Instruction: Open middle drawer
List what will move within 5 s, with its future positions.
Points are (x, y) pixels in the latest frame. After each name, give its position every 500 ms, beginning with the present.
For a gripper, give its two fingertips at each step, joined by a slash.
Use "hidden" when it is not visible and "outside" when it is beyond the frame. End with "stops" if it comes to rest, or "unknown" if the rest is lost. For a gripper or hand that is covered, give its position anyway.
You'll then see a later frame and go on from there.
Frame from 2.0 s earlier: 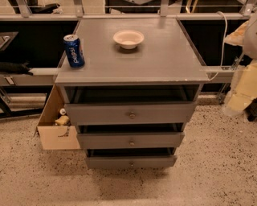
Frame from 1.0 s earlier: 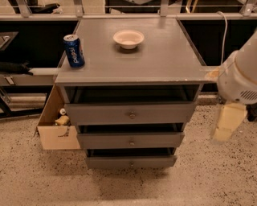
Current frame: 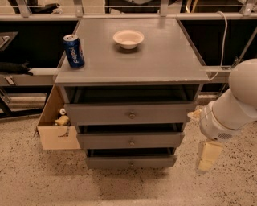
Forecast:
robot gripper: (188, 115)/(201, 172) (180, 120)/(193, 171) (172, 125)/(186, 169) (166, 129)/(180, 168) (165, 130)/(178, 169) (161, 134)/(175, 171) (157, 134)/(172, 169) (156, 132)/(167, 166) (155, 130)/(162, 163) (154, 130)/(158, 160) (153, 135)/(157, 157)

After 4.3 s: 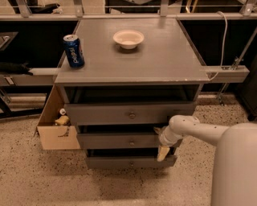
gray wooden drawer with knob: (131, 137) (131, 140) (131, 142) (131, 144) (131, 144) (131, 144) (131, 144) (131, 144) (131, 144) (131, 145) (132, 151)
robot gripper: (154, 128)/(159, 161) (153, 133)/(157, 158) (153, 138)/(155, 155) (153, 141)/(154, 153) (153, 141)/(154, 153) (152, 141)/(154, 153) (151, 140)/(154, 154) (151, 133)/(157, 162) (151, 135)/(160, 169) (153, 141)/(161, 175) (155, 154)/(160, 178)

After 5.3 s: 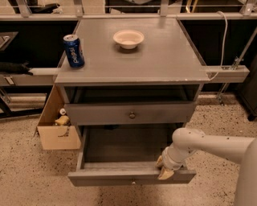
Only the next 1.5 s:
robot gripper: (156, 166)/(159, 179) (154, 160)/(162, 183) (152, 155)/(165, 187) (151, 151)/(167, 189)

